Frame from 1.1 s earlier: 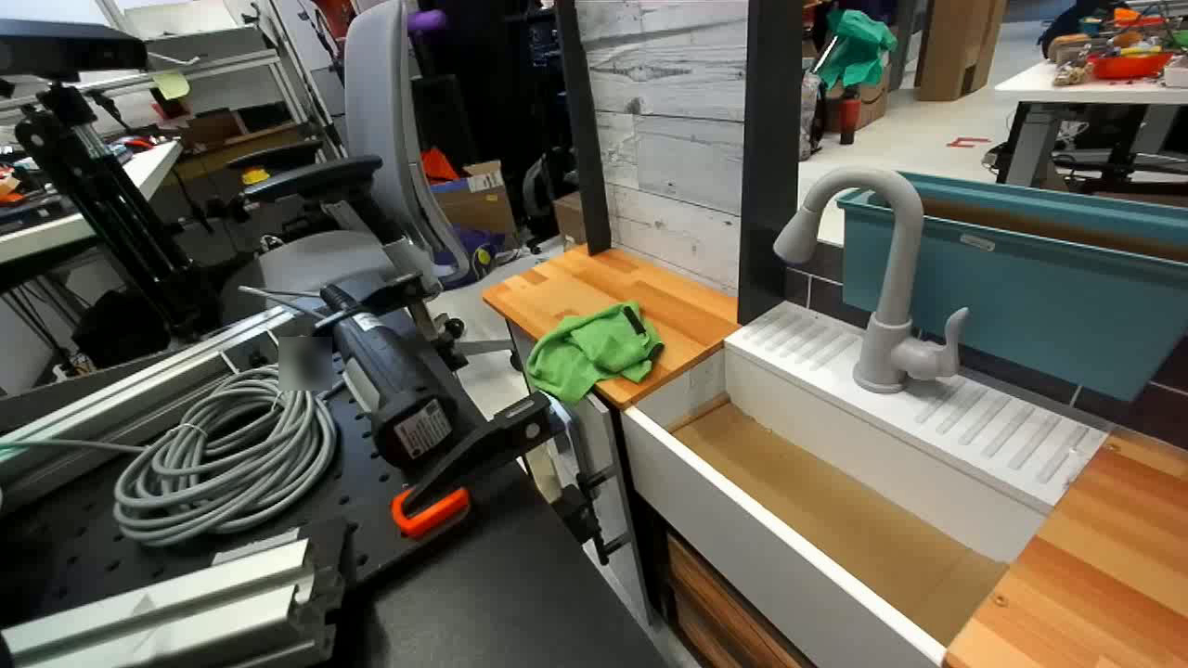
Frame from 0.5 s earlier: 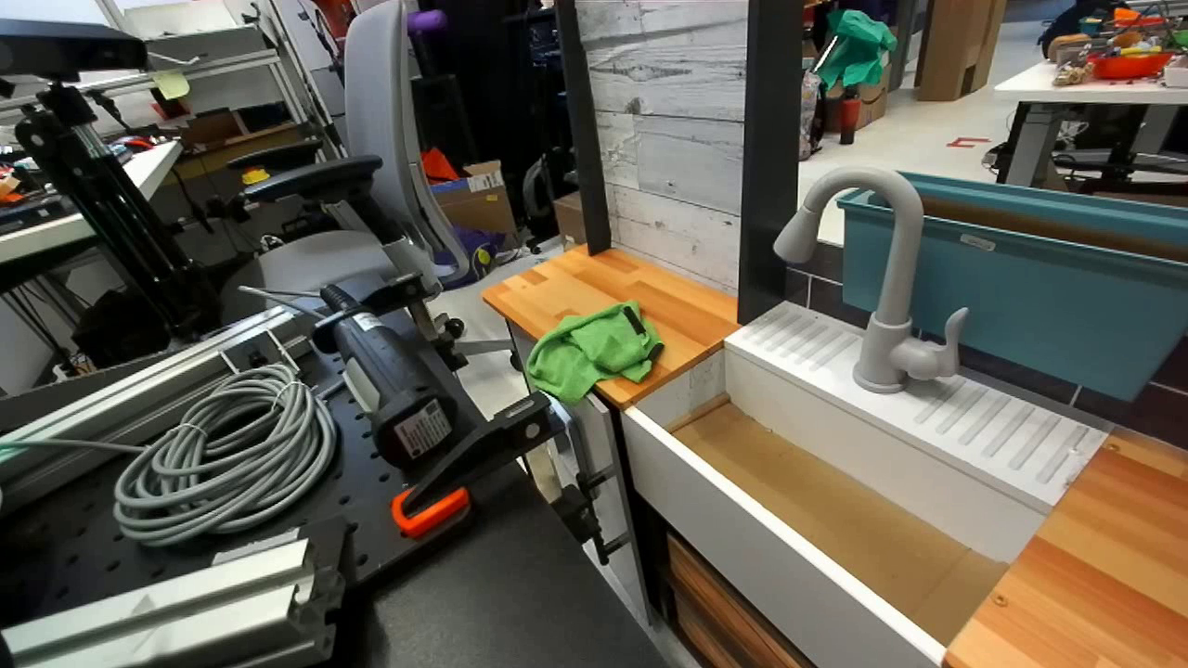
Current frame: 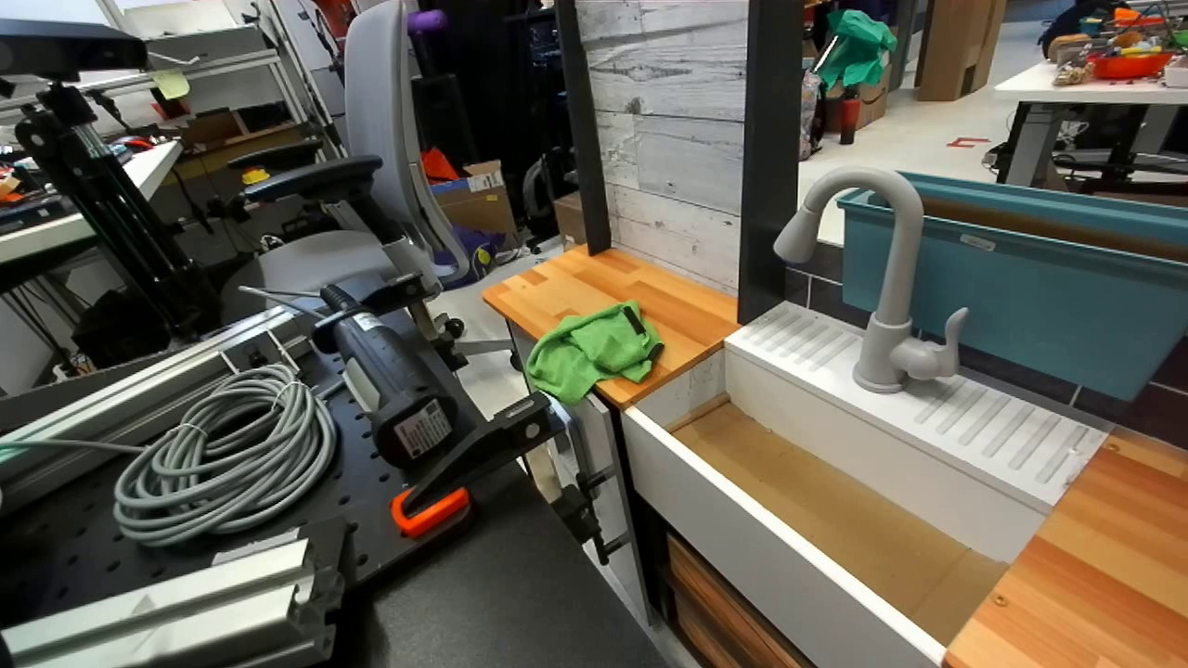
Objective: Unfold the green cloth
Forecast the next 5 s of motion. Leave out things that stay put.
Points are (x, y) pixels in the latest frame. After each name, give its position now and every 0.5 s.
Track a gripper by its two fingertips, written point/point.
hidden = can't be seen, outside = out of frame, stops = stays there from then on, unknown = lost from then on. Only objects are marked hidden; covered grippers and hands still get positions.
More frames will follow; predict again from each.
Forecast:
gripper: outside outside (609, 154)/(599, 131) (644, 303)/(639, 270) (646, 305)/(640, 272) (616, 353)/(607, 323) (624, 377)/(616, 355) (627, 369)/(625, 365) (589, 328)/(588, 327) (557, 235)/(556, 234) (581, 224)/(581, 223)

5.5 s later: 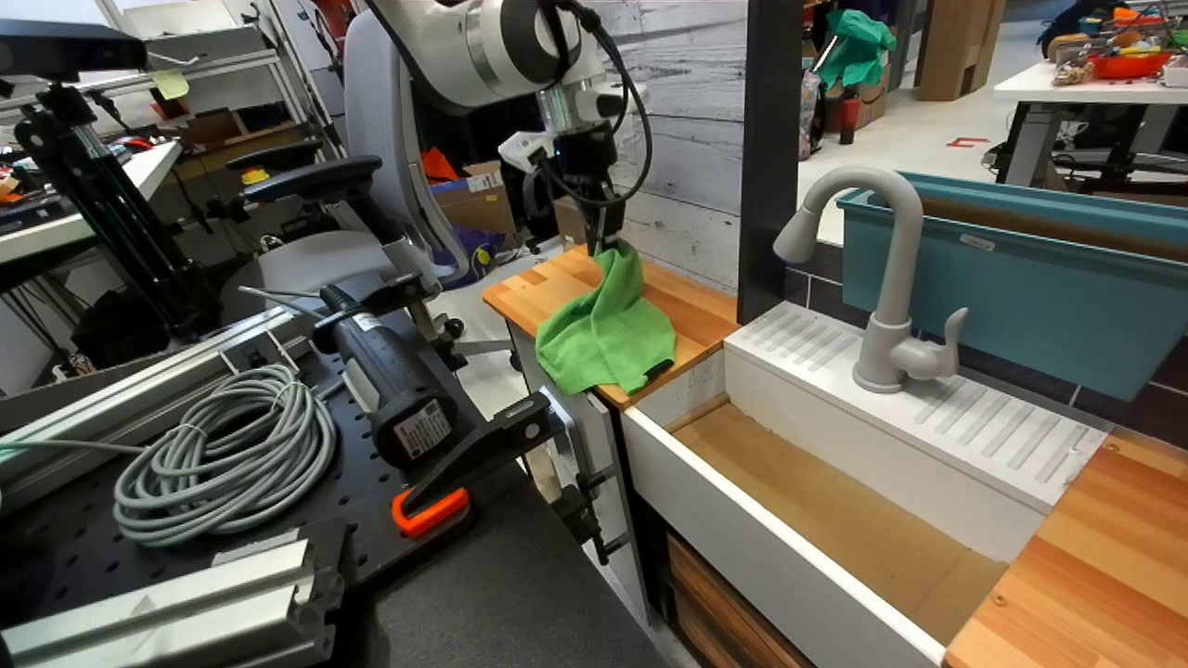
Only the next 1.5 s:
green cloth: (605, 332) (605, 332) (608, 336) (618, 353)
gripper: (613, 256)/(612, 256) (596, 281)/(595, 280) (602, 284)/(587, 273) (600, 284)/(575, 264)

